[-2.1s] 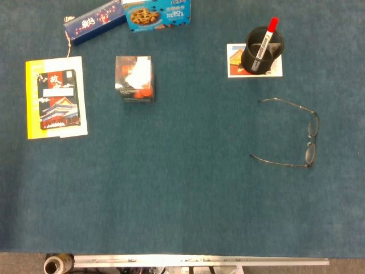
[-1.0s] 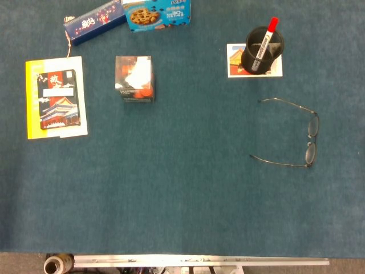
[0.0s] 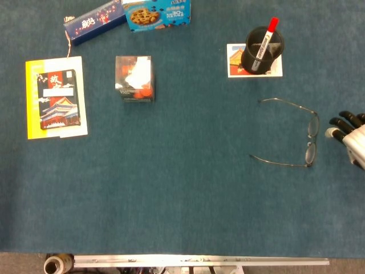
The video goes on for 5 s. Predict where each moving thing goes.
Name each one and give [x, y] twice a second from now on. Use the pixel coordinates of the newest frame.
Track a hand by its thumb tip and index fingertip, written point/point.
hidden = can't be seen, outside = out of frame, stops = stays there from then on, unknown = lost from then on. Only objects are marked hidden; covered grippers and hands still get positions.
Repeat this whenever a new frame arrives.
thin wire-rimmed eyeglasses: [292, 135] [292, 135] [292, 135] [292, 135] [294, 134] [307, 135] [331, 139] [327, 136] stops
five-fingered robot hand: [349, 150]/[327, 135] [339, 154]/[318, 142] [329, 154]/[309, 143] [326, 154]/[306, 143] [332, 155]/[312, 144] [339, 159]/[321, 148] [347, 163]/[330, 152] [345, 163]/[325, 152] [340, 161]/[316, 148] [339, 162]/[312, 146] [329, 170]/[299, 157]

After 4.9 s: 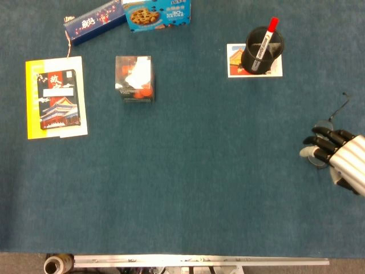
thin wire-rimmed eyeglasses: [327, 135] [327, 135] [327, 135] [327, 135] [328, 134] [331, 133] [335, 133] [337, 134] [340, 137] stops
five-fingered robot hand: [331, 168]/[301, 154] [321, 179]/[288, 170] [321, 187]/[290, 182] [327, 186]/[297, 182] [332, 182]/[303, 177] [339, 178]/[311, 173] [345, 174]/[318, 168] [351, 168]/[325, 162] [356, 162]/[331, 156] [352, 159]/[327, 153] [348, 159]/[323, 154]

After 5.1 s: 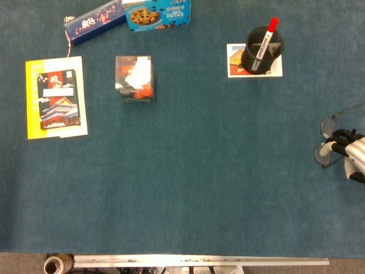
thin wire-rimmed eyeglasses: [338, 136] [337, 135] [334, 134] [330, 133] [329, 132] [329, 132] [329, 132] [329, 133] [332, 134] [337, 136] [334, 135]
five-fingered robot hand: [347, 159]/[322, 154] [348, 161]/[319, 148] [347, 164]/[313, 139] [341, 165]/[306, 141] [334, 166]/[299, 145] [327, 167]/[292, 150] [328, 165]/[294, 150] [334, 162]/[299, 145] [338, 157]/[304, 140] [341, 154]/[308, 137] [334, 153]/[300, 136]

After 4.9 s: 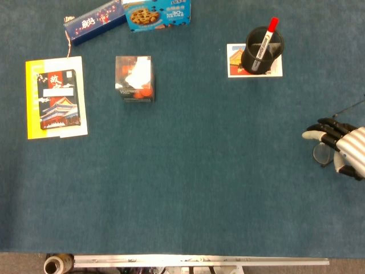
five-fingered robot hand: [336, 152]/[303, 135] [325, 156]/[289, 140] [306, 153]/[281, 134] [310, 148]/[284, 122] [323, 136]/[297, 114] [334, 127]/[309, 104] [336, 127]/[311, 103] [334, 130]/[309, 106] [333, 129]/[309, 106] [338, 131]/[313, 108] [340, 133]/[315, 111]

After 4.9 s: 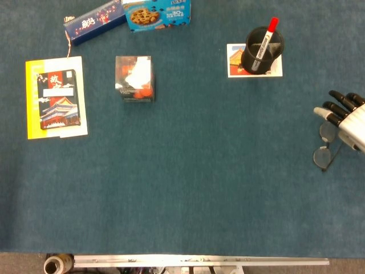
five-fingered robot hand: [339, 133]/[315, 110] [342, 135]/[318, 112] [344, 138]/[321, 114] [342, 138]/[318, 114] [334, 134]/[311, 109] [320, 127]/[297, 102] [326, 107]/[303, 81] [361, 92]/[340, 61] [364, 94]/[348, 57] [364, 95]/[350, 55] [360, 95]/[348, 56]

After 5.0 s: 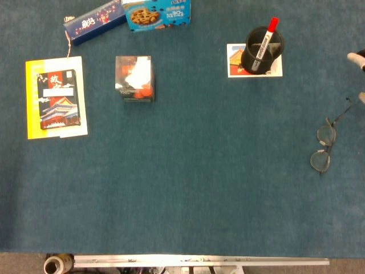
thin wire-rimmed eyeglasses: [328, 140] [328, 141] [326, 144] [326, 146] stops
five-fingered robot hand: [360, 95]/[348, 56] [348, 100]/[335, 61] [342, 111]/[328, 72] [340, 124]/[325, 87] [344, 134]/[327, 98] [343, 142]/[326, 106] [343, 144]/[326, 107] [344, 144]/[326, 107] [339, 132]/[321, 95] [336, 134]/[319, 98] [330, 137]/[313, 101]

